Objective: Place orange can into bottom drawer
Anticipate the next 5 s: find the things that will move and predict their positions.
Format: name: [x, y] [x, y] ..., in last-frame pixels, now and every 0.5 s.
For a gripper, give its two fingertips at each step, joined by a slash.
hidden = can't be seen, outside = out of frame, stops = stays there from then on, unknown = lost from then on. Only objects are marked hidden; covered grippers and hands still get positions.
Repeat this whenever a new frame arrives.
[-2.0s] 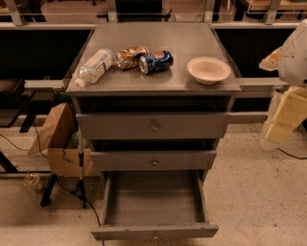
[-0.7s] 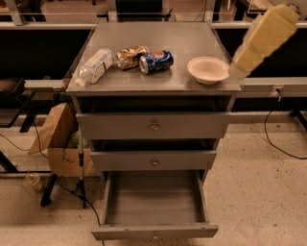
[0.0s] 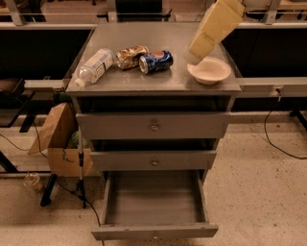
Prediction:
robot gripper with yellow fingers: [190, 61]/[194, 53] [173, 61]/[177, 53] [136, 56]/[142, 49] [104, 48]/[112, 42] [102, 41]/[110, 36] [100, 34]/[108, 29] [99, 31]/[106, 26] [99, 37]/[105, 31] [98, 44]/[104, 37] [99, 52]/[105, 44] [101, 57]/[106, 49]

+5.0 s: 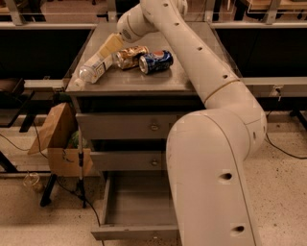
orange can: [132, 57] [132, 57] [132, 57] [132, 57] [132, 57] [131, 58] [130, 58] [127, 59] [125, 59] [128, 53] [136, 40]
blue Pepsi can: [156, 62] [156, 62] [156, 62] [156, 62] [156, 62] [156, 62] [156, 62] [161, 64] [173, 68] stops
robot gripper with yellow fingers: [101, 57]/[106, 49] [104, 60]/[109, 50] [113, 64]/[117, 52] [119, 67]/[121, 54] [119, 69]/[121, 55] [119, 67]/[121, 54] [119, 66]/[121, 54] [120, 63]/[123, 54] [122, 61]/[125, 53] [125, 55]/[128, 48] [131, 41]/[135, 35]

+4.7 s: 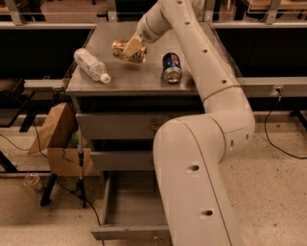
orange can: [130, 51] [139, 34] [148, 16] [158, 4] [171, 1] [171, 7] [165, 14] [155, 37] [143, 88] [138, 131] [142, 151]
blue Pepsi can: [172, 68] [171, 68] [171, 68] [168, 68] [160, 69] [165, 68] stops
robot gripper with yellow fingers: [126, 53]/[129, 46] [134, 35]/[138, 29] [142, 17]/[147, 12] [151, 4]/[156, 0] [161, 1]/[167, 0] [162, 6]/[169, 2] [157, 15]/[164, 7] [148, 40]/[156, 29] [138, 95]/[146, 80] [132, 136]/[141, 122] [136, 156]/[145, 143]

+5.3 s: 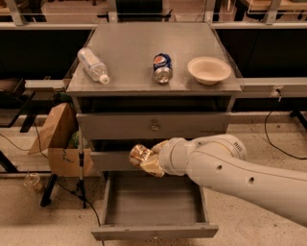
orange can: [146, 160] [145, 163] [142, 172] [135, 181] [128, 190] [127, 192] [124, 200] [118, 211] [121, 204] [126, 193] [131, 188]
robot gripper with yellow fingers: [141, 165]/[149, 152] [140, 168]/[147, 156] [137, 176]/[143, 165] [130, 185]/[135, 175] [123, 194]/[128, 184] [122, 196]/[127, 187] [120, 204]/[124, 195] [115, 215]/[119, 206] [117, 207]/[122, 199] [123, 196]/[127, 188] [128, 190]/[132, 183]

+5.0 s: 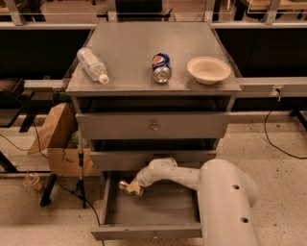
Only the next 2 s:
orange can: [131, 188] [137, 195] [142, 201] [143, 203] [145, 202]
robot gripper with yellow fingers: [128, 190]/[132, 183] [134, 197]/[138, 189] [140, 203]/[143, 196] stops

